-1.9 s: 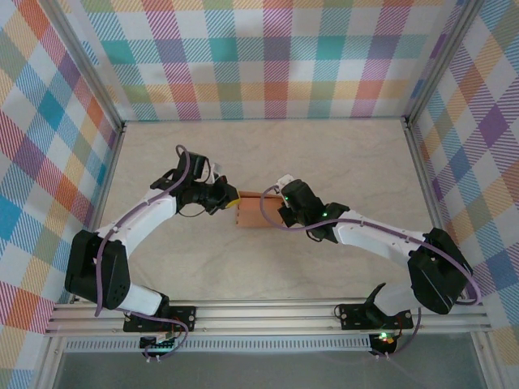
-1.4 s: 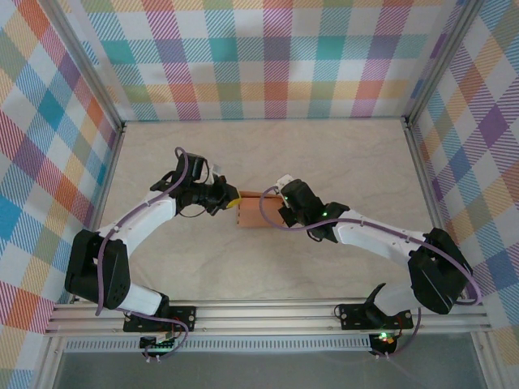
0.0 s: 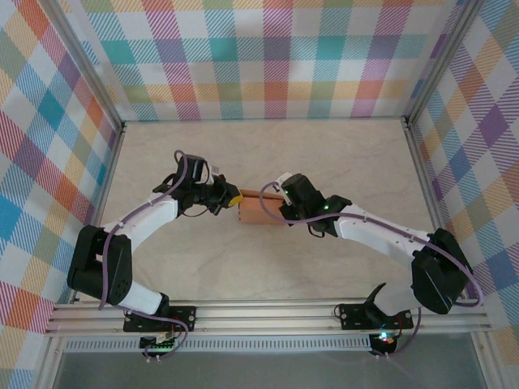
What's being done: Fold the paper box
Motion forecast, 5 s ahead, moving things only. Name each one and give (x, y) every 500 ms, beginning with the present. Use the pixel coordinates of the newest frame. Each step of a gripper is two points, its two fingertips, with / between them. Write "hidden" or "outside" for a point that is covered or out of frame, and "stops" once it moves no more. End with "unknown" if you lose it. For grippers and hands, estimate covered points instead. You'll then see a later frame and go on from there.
robot's left gripper: (242, 197)/(242, 197) (241, 198)/(241, 198) (238, 205)/(238, 205) (237, 207)/(237, 207) (236, 213)/(236, 213) (226, 219)/(234, 215) (222, 213)/(239, 203) (230, 210)/(238, 200) (232, 214)/(238, 208) stops
robot's right gripper: (288, 203)/(288, 202) (287, 201)/(287, 201) (286, 200)/(286, 200) (286, 200)/(286, 200) (285, 204)/(285, 204) (284, 204)/(284, 204) (284, 204)/(285, 204) (285, 204)/(285, 204) (284, 205)/(286, 204) (276, 199)/(296, 195) (283, 201)/(291, 203)

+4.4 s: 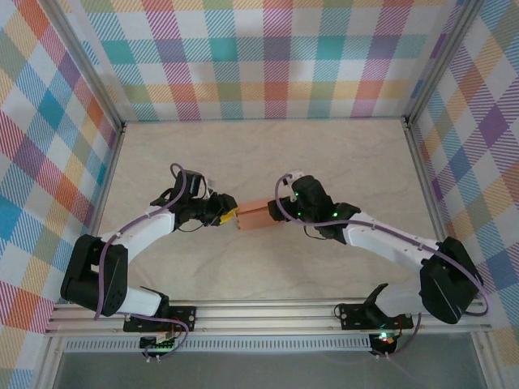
orange paper box: (260, 214) (260, 213) (261, 212) (261, 211) (261, 211) (261, 211) (264, 220) (262, 220) (259, 216) (255, 201) (253, 194)
robot's left gripper: (232, 214)/(237, 208) (233, 214)/(237, 210) (235, 214)/(237, 212) (234, 213)/(238, 209) (236, 210)/(237, 210) (236, 212)/(238, 210) (238, 221)/(241, 219) (234, 229)/(238, 227) (224, 223)/(229, 222) (223, 225)/(228, 223) (209, 209)/(228, 204)
robot's right gripper: (273, 203)/(293, 197) (283, 200)/(292, 202) (284, 200)/(285, 200) (280, 199)/(289, 201) (281, 200)/(286, 201) (278, 194)/(293, 207) (268, 203)/(282, 219) (270, 206)/(280, 218) (273, 205)/(280, 213) (266, 184)/(272, 192) (280, 172)/(297, 188)

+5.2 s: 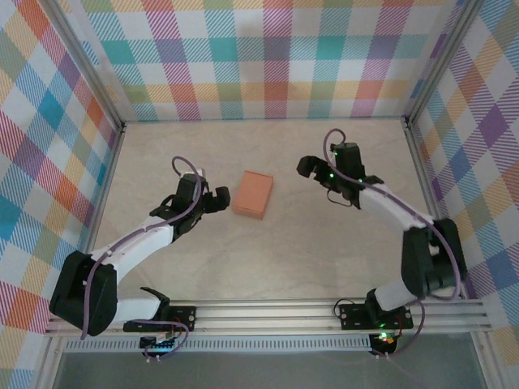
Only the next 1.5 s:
robot's left gripper: (195, 197)/(222, 192) (164, 200)/(192, 199) (167, 196)/(194, 195) (167, 195)/(194, 193)
robot's right gripper: (300, 167)/(322, 177) (341, 192)/(370, 191) (344, 193)/(370, 194) (343, 189)/(368, 189)

